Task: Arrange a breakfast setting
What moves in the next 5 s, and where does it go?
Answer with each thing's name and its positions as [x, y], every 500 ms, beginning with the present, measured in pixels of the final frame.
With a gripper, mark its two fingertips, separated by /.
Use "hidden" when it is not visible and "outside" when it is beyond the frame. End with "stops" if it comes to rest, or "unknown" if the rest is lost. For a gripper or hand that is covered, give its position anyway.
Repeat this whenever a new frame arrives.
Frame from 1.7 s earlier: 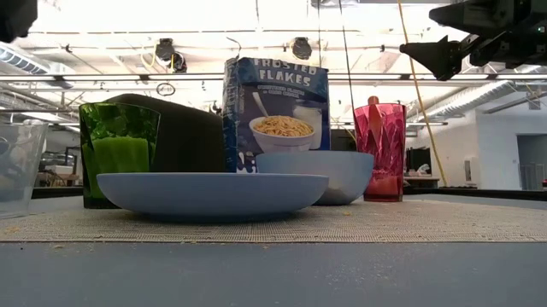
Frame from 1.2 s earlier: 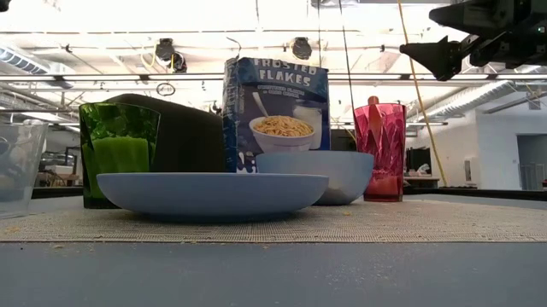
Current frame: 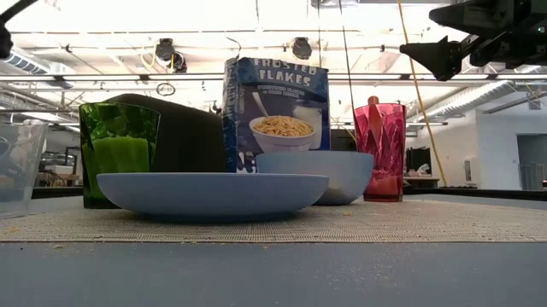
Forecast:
right gripper: [400, 49]/[430, 14] [400, 49]/[430, 14] [400, 49]/[430, 14] [400, 50]/[430, 13] [400, 52]/[430, 10] [397, 41]/[428, 0] [381, 20]/[410, 0] [342, 13]/[366, 0] [312, 2]/[333, 0] stops

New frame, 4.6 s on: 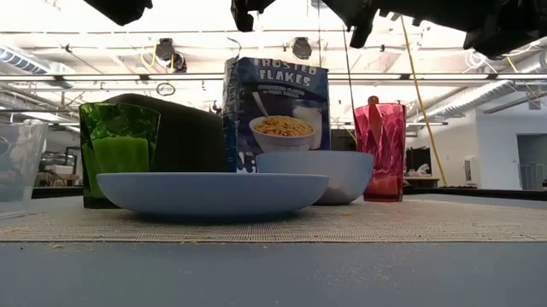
red apple: hidden hidden hidden hidden [336, 7] [339, 12] [343, 18] [338, 22] [332, 22] [331, 21] [311, 20]
left gripper: [304, 0]/[316, 0] [304, 0]/[316, 0] [304, 0]/[316, 0] [310, 0]/[321, 0] [314, 4]/[325, 0] [313, 23]/[326, 0] [312, 43]/[326, 0] [312, 53]/[327, 0] [312, 49]/[327, 0] [313, 44]/[327, 0] [297, 38]/[311, 0]
right gripper: [313, 0]/[332, 0] [314, 0]/[332, 0] [315, 0]/[332, 0] [324, 11]/[340, 0] [332, 22]/[347, 0] [335, 29]/[352, 1] [337, 36]/[358, 1] [334, 41]/[357, 4] [330, 41]/[353, 4] stops

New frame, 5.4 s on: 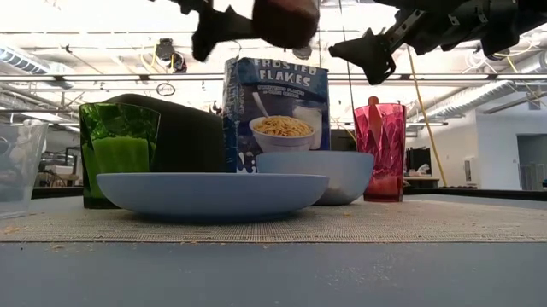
red apple: [285, 18] [240, 58] [231, 101] [221, 129] [212, 156] [208, 167] stops
left gripper: [275, 31]/[291, 0] [228, 64]/[243, 41] [220, 105]/[237, 88] [211, 132]/[227, 120] [201, 158]/[217, 153] [197, 169]/[213, 165] [197, 169]/[214, 165] [195, 169]/[212, 166] [192, 170]/[208, 168] [196, 169]/[212, 166] [197, 169]/[213, 165]

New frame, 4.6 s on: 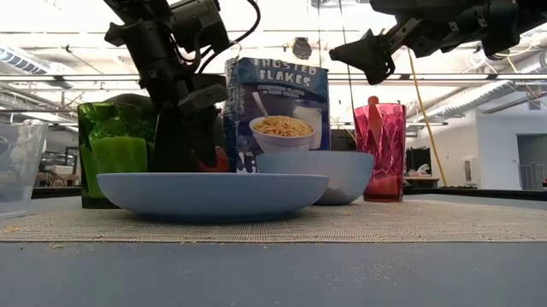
left gripper: [197, 169]/[213, 165] [197, 169]/[213, 165] [187, 172]/[215, 166] [180, 173]/[217, 162] [195, 148]/[229, 128] [220, 105]/[248, 77] [241, 71]/[264, 35] [246, 68]/[266, 31] stops
right gripper: [330, 53]/[361, 0] [330, 53]/[361, 0] [330, 53]/[361, 0] [330, 54]/[361, 1] [334, 44]/[364, 1] [340, 26]/[368, 0] [351, 11]/[377, 0] [382, 17]/[399, 0] [391, 49]/[392, 27] [392, 76]/[385, 58] [392, 101]/[380, 90]

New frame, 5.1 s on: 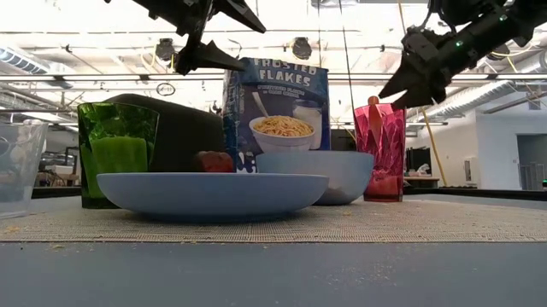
pink translucent cup: [381, 151] [381, 151] [381, 151] [381, 150] [384, 147] [378, 147] [373, 138] [372, 136] [385, 156] stops
orange spoon: [378, 143] [378, 143] [377, 142] [376, 141] [377, 135] [373, 135] [373, 127] [375, 126] [385, 146] stops
right gripper: [392, 107]/[379, 96] [405, 119]/[386, 107] [402, 120]/[382, 111] [398, 122]/[378, 115] [390, 122]/[385, 122] [384, 124]/[378, 123] [384, 115]/[378, 113] [385, 113]/[379, 111] [393, 133]/[386, 133] [397, 133]/[387, 134] [402, 131]/[385, 131]

